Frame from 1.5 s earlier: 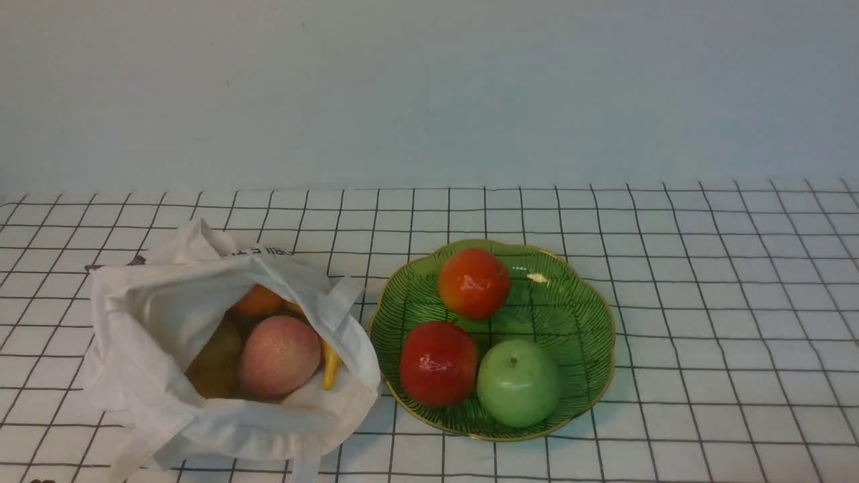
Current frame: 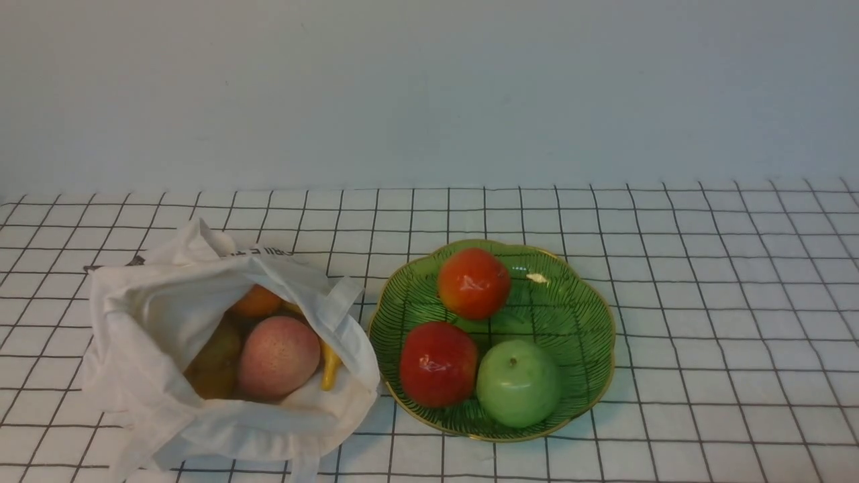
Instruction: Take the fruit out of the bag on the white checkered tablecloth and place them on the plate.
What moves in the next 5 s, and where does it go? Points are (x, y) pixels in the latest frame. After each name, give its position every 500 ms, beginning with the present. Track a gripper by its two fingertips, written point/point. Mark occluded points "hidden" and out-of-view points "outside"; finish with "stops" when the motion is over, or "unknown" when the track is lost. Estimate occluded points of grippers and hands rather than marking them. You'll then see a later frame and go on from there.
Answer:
pink peach: (279, 357) (279, 357) (279, 358) (269, 361) (248, 363) (333, 342) (444, 315) (556, 288) (550, 300) (542, 315) (555, 324)
white cloth bag: (228, 353) (228, 353) (228, 354) (222, 356) (207, 357) stops
robot's left gripper: outside (79, 375)/(79, 375) (259, 352)/(259, 352) (265, 320)/(306, 350) (249, 323)/(295, 354) (200, 301)/(259, 323) (339, 304)/(399, 313) (521, 248)/(579, 259) (524, 261)/(590, 277) (489, 125)/(501, 128) (237, 139)/(237, 139)

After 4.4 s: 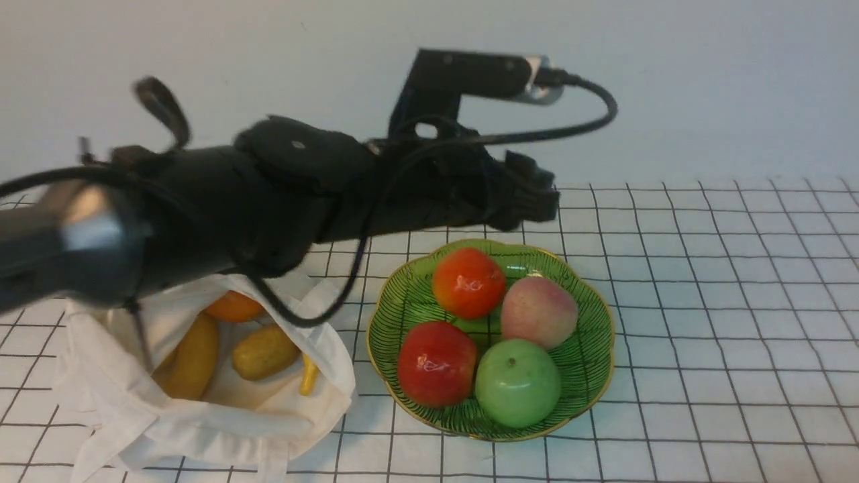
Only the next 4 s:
pink peach: (540, 313) (554, 323) stops
robot's left gripper: (510, 176)/(553, 186) (263, 96)/(263, 96) (190, 214)/(190, 214) (51, 179)/(51, 179) (8, 396)/(8, 396) outside stops

